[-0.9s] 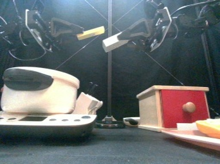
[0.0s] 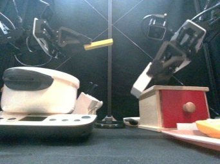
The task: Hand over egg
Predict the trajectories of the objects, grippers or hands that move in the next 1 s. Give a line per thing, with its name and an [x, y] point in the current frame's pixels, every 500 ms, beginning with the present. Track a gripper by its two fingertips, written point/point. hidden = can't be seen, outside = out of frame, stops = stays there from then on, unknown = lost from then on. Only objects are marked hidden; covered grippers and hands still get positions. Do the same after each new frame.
white rectangular block: [144, 80] [132, 102] [135, 129]
right gripper: [148, 74]/[154, 77] [135, 96]/[141, 97] [136, 102]/[141, 103]

